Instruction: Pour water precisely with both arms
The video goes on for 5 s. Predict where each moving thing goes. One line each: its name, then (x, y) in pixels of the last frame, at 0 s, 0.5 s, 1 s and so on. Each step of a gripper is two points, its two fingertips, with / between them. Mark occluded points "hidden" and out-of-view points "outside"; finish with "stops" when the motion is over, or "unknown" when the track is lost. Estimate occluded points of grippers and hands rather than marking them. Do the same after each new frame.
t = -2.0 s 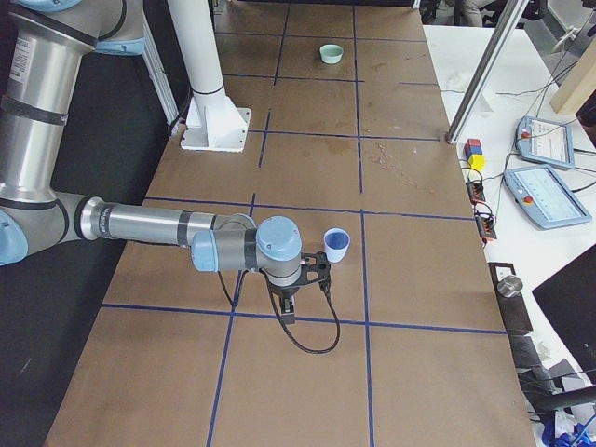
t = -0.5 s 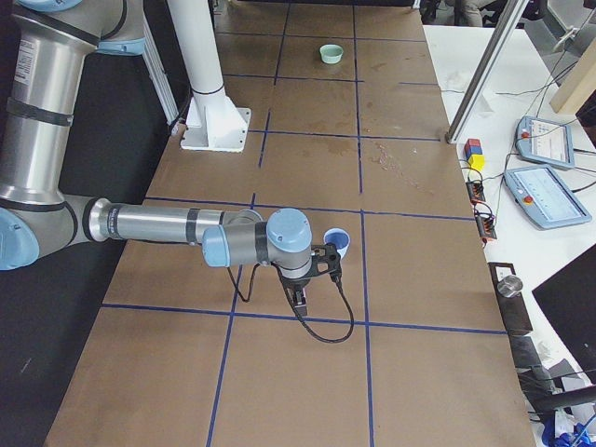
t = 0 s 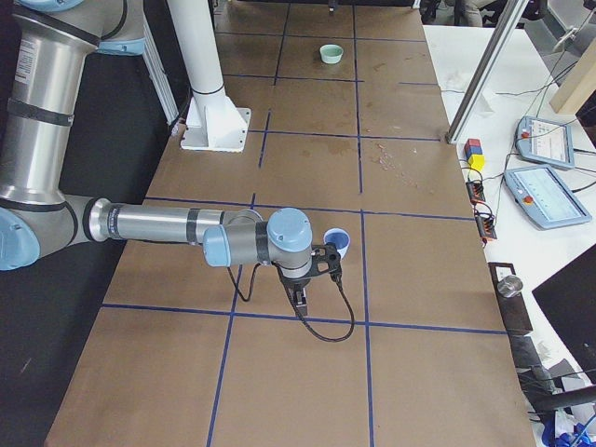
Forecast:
light green bowl: (332, 54) (332, 54) (332, 54) (334, 55) (338, 56) (342, 57) (337, 80) (332, 103) (328, 127) stops
robot's left gripper: (337, 11)/(334, 17) (337, 30)/(337, 37) (333, 42)/(334, 49) (332, 48)/(332, 51) (332, 50)/(332, 50) (343, 53)/(343, 53) (343, 76)/(343, 76) (334, 103)/(334, 103) (330, 119)/(330, 119) (328, 119)/(328, 123) (331, 105)/(331, 115)
robot's right gripper: (295, 278)/(301, 310) (295, 278)/(301, 309) (295, 278)/(301, 310) (295, 278)/(301, 310) (296, 278)/(302, 309) (297, 277)/(303, 308) (297, 277)/(303, 308) (297, 277)/(303, 308) (297, 277)/(303, 309) (298, 276)/(304, 307) (303, 271)/(310, 302)

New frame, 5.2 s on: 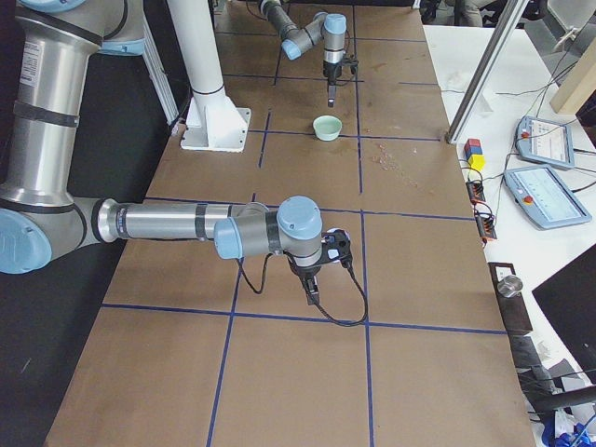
robot's left gripper: (333, 98)/(333, 107) (340, 72)/(338, 82) stops
robot's right gripper: (305, 267)/(312, 298) (308, 256)/(315, 286) (316, 222)/(319, 252) (317, 210)/(320, 237) (312, 223)/(316, 249) (312, 232)/(315, 257) (313, 237)/(316, 260) (319, 238)/(323, 260) (323, 240)/(327, 262) (327, 241)/(331, 263) (330, 242)/(334, 263)

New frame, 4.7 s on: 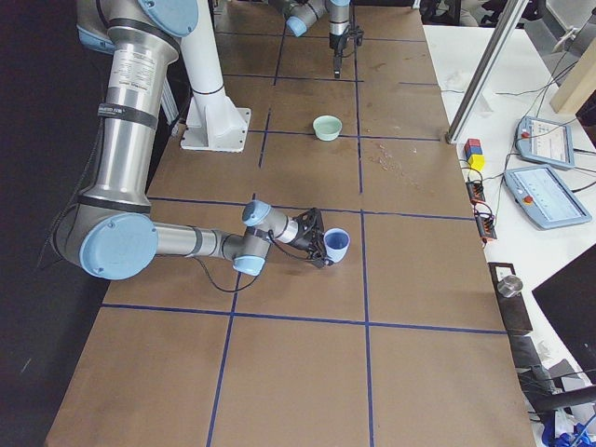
light blue cup: (336, 245) (336, 245) (336, 245) (339, 239) (344, 230) (350, 212) (361, 187) (363, 163) (354, 144) (342, 134) (339, 129)
robot's right gripper: (328, 242)/(332, 263) (331, 241)/(335, 263) (332, 241)/(336, 262) (336, 239)/(339, 256) (342, 232)/(345, 249) (347, 212)/(353, 228) (358, 189)/(365, 202) (364, 164)/(371, 175) (351, 148)/(357, 156) (339, 140)/(345, 142) (336, 139)/(342, 137)

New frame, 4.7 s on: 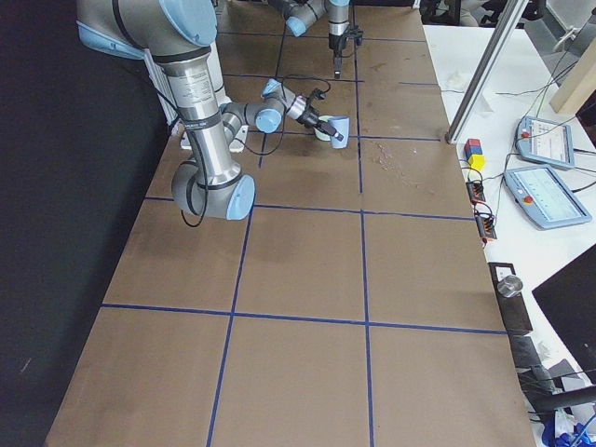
light blue cup: (339, 131) (339, 129) (340, 126) (340, 124) (340, 124) (339, 123) (339, 123) (339, 122) (339, 122) (340, 118) (340, 114)
robot's right gripper: (337, 139)/(343, 140) (336, 138)/(343, 134) (338, 136)/(346, 128) (339, 136)/(347, 126) (339, 136)/(347, 124) (338, 136)/(347, 123) (338, 135)/(346, 122) stops

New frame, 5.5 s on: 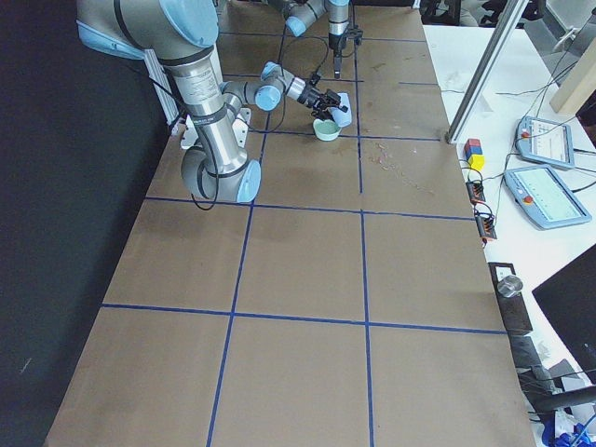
light blue cup: (341, 110) (346, 112) (351, 113) (354, 124) (353, 152) (352, 180) (350, 203) (347, 224) (345, 239) stops
robot's right gripper: (339, 122)/(348, 113) (341, 117)/(348, 114) (346, 115)/(352, 118) (353, 127)/(357, 135) (354, 152)/(357, 161) (351, 183)/(354, 196) (347, 206)/(348, 221) (345, 231)/(345, 247) (344, 239)/(344, 255) stops

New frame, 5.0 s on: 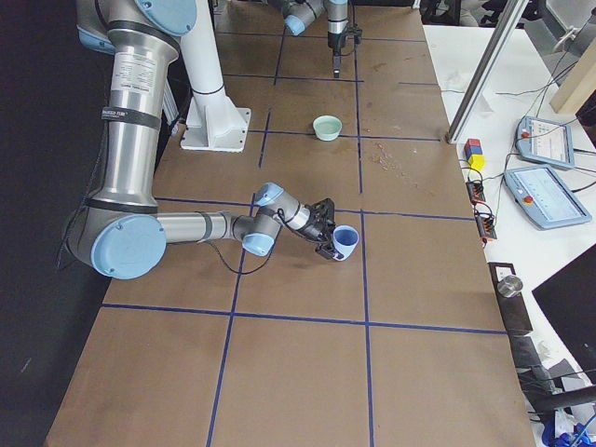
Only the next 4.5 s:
robot's left gripper: (339, 69)/(339, 78) (339, 69)/(339, 78) (339, 69)/(339, 78) (339, 69)/(339, 78) (339, 69)/(339, 78) (339, 69)/(339, 78) (338, 69)/(339, 78) (337, 70)/(338, 79) (334, 75)/(334, 85) (328, 91)/(330, 101)
robot's right gripper: (343, 240)/(343, 257) (342, 236)/(342, 257) (339, 235)/(339, 256) (324, 237)/(325, 259) (308, 240)/(310, 264) (301, 250)/(304, 277) (299, 266)/(304, 296) (303, 287)/(307, 320) stops

